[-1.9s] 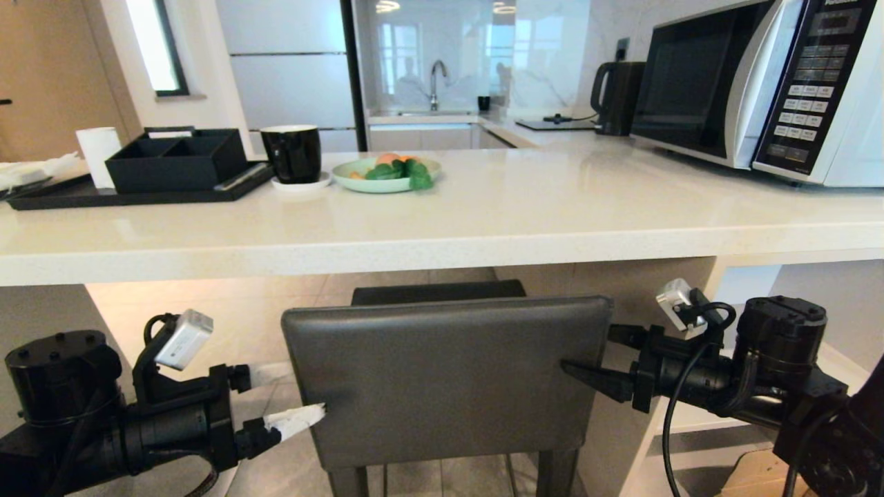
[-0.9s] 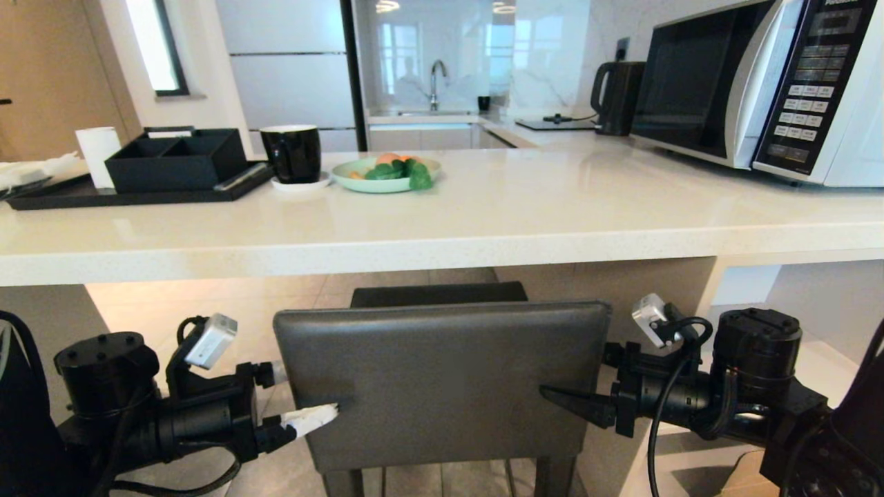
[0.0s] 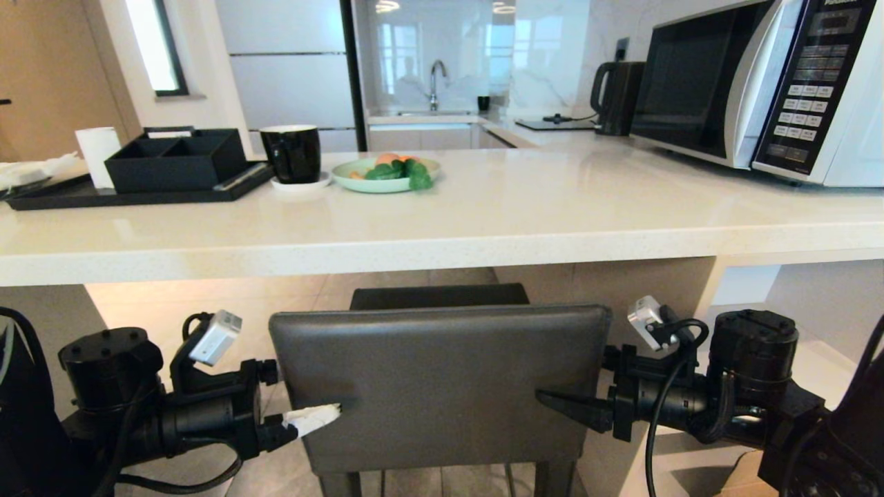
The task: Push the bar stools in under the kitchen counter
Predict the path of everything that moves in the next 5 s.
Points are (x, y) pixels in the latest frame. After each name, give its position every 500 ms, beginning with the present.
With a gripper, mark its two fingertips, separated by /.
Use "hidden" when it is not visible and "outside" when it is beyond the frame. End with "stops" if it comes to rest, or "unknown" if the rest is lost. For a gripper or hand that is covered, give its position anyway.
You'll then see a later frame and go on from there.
teal bar stool: hidden hidden (21, 449) (40, 427) (64, 408) (80, 393) stops
robot's left gripper: (332, 357)/(343, 405) (336, 357)/(348, 407) (337, 358)/(348, 413) (336, 360)/(346, 417) (336, 364)/(346, 423) (335, 364)/(345, 422) (293, 347)/(311, 390) (249, 357)/(267, 404) (184, 331)/(202, 382) (85, 300)/(86, 317) outside
robot's right gripper: (532, 395)/(551, 348) (527, 398)/(546, 349) (528, 401)/(546, 351) (531, 406)/(549, 355) (532, 411)/(550, 356) (531, 413)/(549, 358) (558, 390)/(578, 345) (589, 416)/(606, 368) (648, 394)/(670, 348) (730, 319)/(779, 299) (822, 264)/outside

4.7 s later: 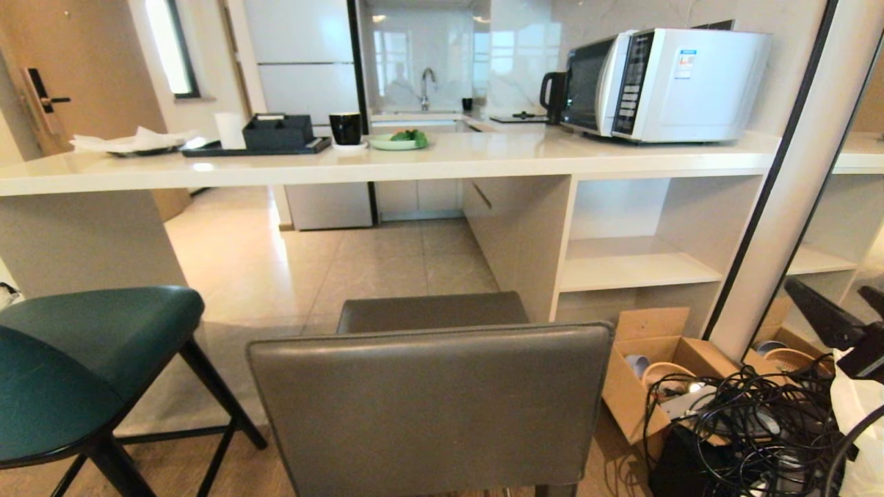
robot's left gripper: outside/(18, 277) outside outside outside outside outside outside outside outside outside outside
robot's right gripper: (780, 276)/(856, 282) (855, 258)/outside outside outside outside outside (880, 471)/outside (872, 476)/outside (856, 483)/outside (878, 467)/outside outside

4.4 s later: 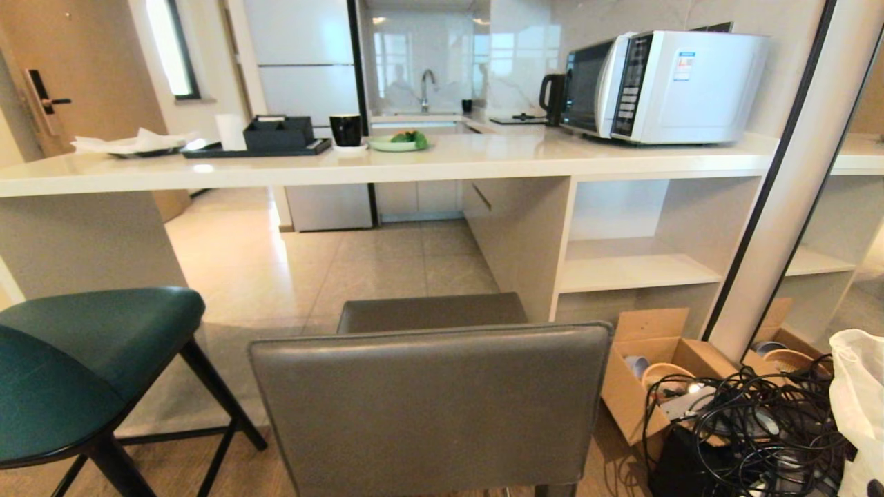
gray bar stool: (432, 407) (432, 407) (432, 407) (432, 407) (432, 407) (432, 407) (432, 407) (434, 394) (437, 389) (494, 388) (559, 387)
teal bar stool: (83, 391) (83, 391) (83, 391) (83, 391) (83, 391) (83, 391) (83, 391) (88, 382) (91, 379) (109, 381) (139, 382)
robot's right gripper: (866, 473)/outside (881, 475)/outside outside outside outside outside stops

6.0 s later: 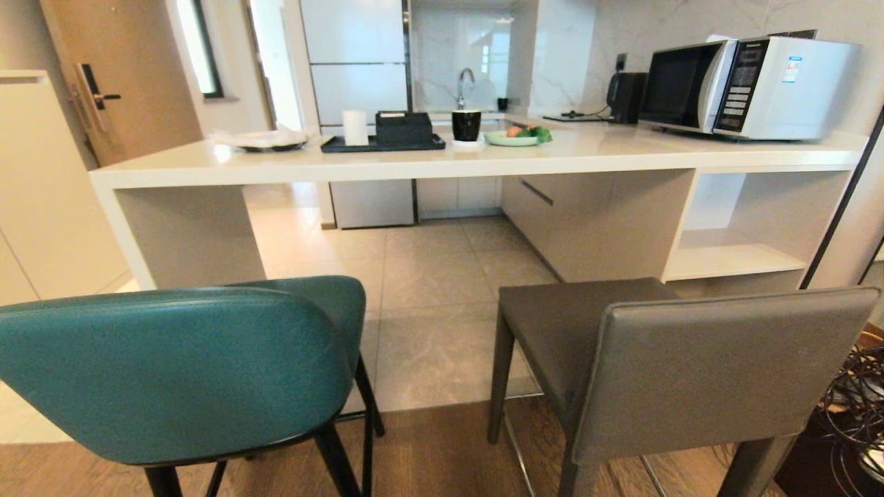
gray bar stool: (678, 382) (712, 381) (740, 380) (762, 380) (771, 380) stops
teal bar stool: (204, 384) (252, 384) (316, 384) (395, 383) (425, 382) stops

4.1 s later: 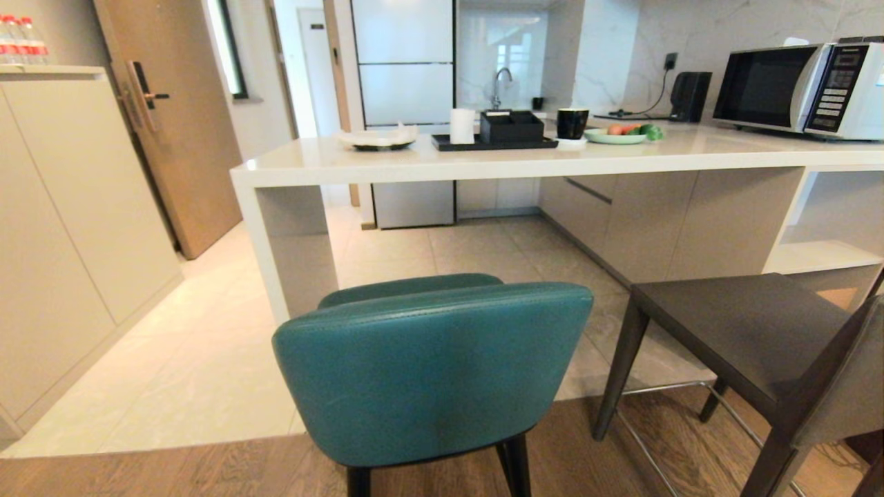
robot's left gripper: outside outside (2, 471)/(5, 471) (176, 359)/(179, 359) (244, 320)/(246, 320) (284, 338)/(286, 339) (303, 326)/(304, 326) (301, 329)/(303, 329) (301, 332)/(303, 332) (302, 336)/(304, 336) (319, 321)/(320, 321)
robot's right gripper: outside outside outside (757, 308)/(758, 307) (635, 263)/(636, 263) (586, 281)/(587, 281) (577, 272)/(578, 272) (572, 276)/(573, 276) (570, 275)/(571, 274) (552, 253)/(553, 253) (552, 260)/(553, 260)

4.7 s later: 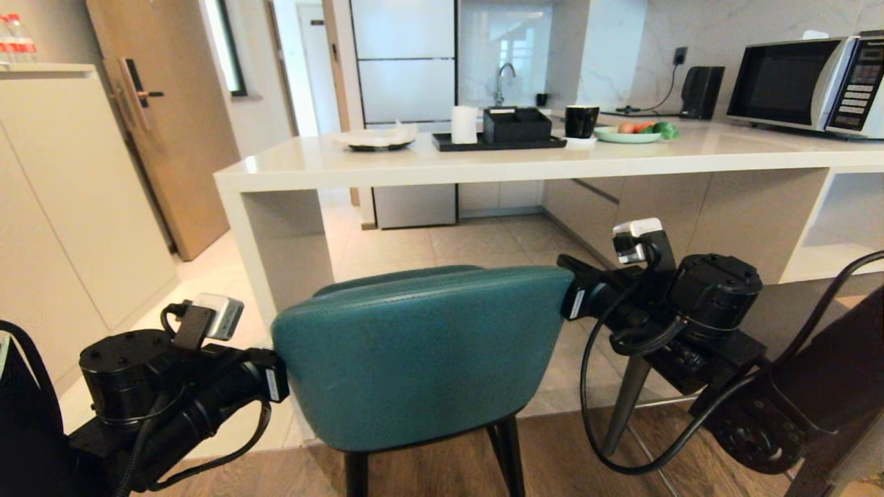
gray bar stool: (785, 389) (785, 389) (785, 389) (785, 389) (785, 389) (785, 389) (785, 389) (785, 389) (785, 389) (792, 399) (808, 416)
teal bar stool: (421, 369) (424, 364) (427, 359) (427, 353) (416, 342) (416, 341) (417, 340) (424, 342) stops
robot's left gripper: (309, 332)/(311, 332) (326, 309)/(328, 309) (312, 287)/(314, 287) (299, 313)/(301, 314) (298, 313)/(300, 313) (290, 290)/(291, 290) (308, 281)/(310, 281) (327, 288)/(328, 289) (328, 293)/(330, 294) stops
robot's right gripper: (548, 251)/(549, 251) (554, 264)/(556, 263) (550, 267)/(551, 267) (539, 256)/(540, 256) (533, 247)/(534, 247) (543, 252)/(545, 251) (534, 260)/(535, 260) (525, 243)/(526, 243) stops

